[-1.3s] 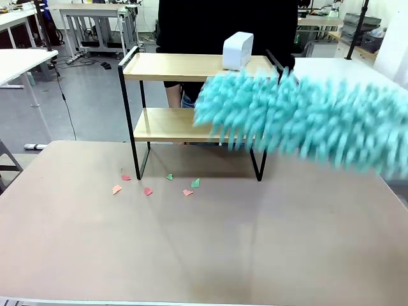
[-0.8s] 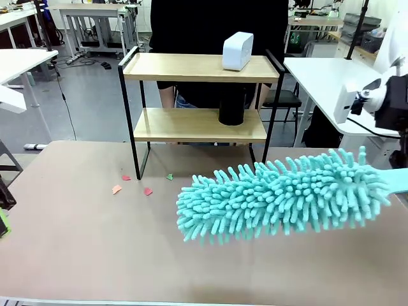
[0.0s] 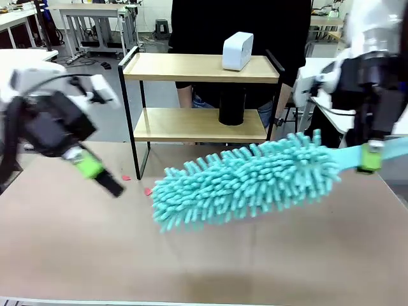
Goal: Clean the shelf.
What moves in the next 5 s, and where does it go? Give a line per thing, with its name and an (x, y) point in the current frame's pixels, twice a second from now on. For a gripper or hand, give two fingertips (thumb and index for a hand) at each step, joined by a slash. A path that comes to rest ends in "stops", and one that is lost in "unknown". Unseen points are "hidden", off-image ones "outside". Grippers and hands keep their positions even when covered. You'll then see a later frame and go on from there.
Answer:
turquoise microfiber duster: (268, 178) (253, 182) (237, 186) (228, 188) (228, 189) (227, 190) (214, 187) (181, 180) (147, 172) (115, 156) (85, 130)
hand on the left: (193, 137)/(190, 145) (189, 136)/(186, 144) (185, 136)/(182, 143) (183, 135)/(180, 143) (186, 136)/(182, 143) (188, 136)/(185, 144) (188, 136)/(185, 144) (185, 136)/(182, 143) (183, 135)/(180, 142) (172, 131)/(170, 138) (149, 121)/(150, 130)
hand on the right: (268, 133)/(270, 142) (266, 131)/(267, 140) (263, 129)/(264, 138) (262, 128)/(263, 137) (263, 128)/(264, 137) (264, 128)/(264, 137) (263, 128)/(264, 137) (262, 128)/(262, 137) stops
robot's left gripper: (51, 188)/(86, 203) (106, 181)/(125, 202) (122, 203)/(137, 223) (127, 210)/(141, 228) (129, 210)/(142, 228) (133, 233)/(136, 237) (133, 232)/(136, 235) (133, 232)/(135, 234) (101, 231)/(105, 233) outside outside
robot's right gripper: (348, 175)/(350, 172) (302, 196)/(304, 194) (296, 184)/(298, 181) (293, 182)/(295, 180) (292, 183)/(294, 181) (292, 183)/(295, 181) (292, 184)/(294, 181) (289, 186)/(297, 177) (307, 176)/(324, 160) (351, 172)/(383, 150) (351, 172)/(385, 147)

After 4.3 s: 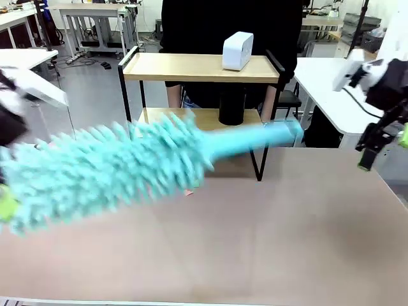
turquoise microfiber duster: (127, 167) (97, 140) (67, 113) (37, 87) (36, 86) (36, 86) (36, 86) (40, 87) (57, 42) (146, 21) (191, 18)
hand on the left: (181, 135)/(178, 142) (158, 125)/(158, 133) (135, 115)/(137, 125) (112, 105)/(117, 116) (100, 80)/(98, 86) (87, 55)/(78, 57) (87, 54)/(78, 56) (90, 53)/(81, 54) (104, 32)/(98, 29) (170, 38)/(169, 41) (203, 47)/(204, 54)
hand on the right: (260, 128)/(260, 136) (260, 128)/(260, 136) (260, 128)/(260, 136) (260, 128)/(260, 136) (259, 128)/(259, 136) (258, 128)/(258, 136) (258, 128)/(258, 136) (258, 128)/(258, 136) (258, 128)/(258, 136) (252, 128)/(252, 136) (247, 128)/(248, 136)
robot's left gripper: (11, 232)/(21, 233) outside outside outside outside outside outside outside/(3, 142) outside outside (9, 156)/(36, 185)
robot's right gripper: (338, 172)/(366, 150) (353, 172)/(386, 148) (351, 172)/(384, 148) (351, 173)/(384, 148) (351, 173)/(384, 148) (351, 173)/(384, 148) (351, 173)/(384, 148) (351, 173)/(384, 148) (351, 173)/(384, 148) (351, 173)/(384, 148) (368, 191)/(381, 171)

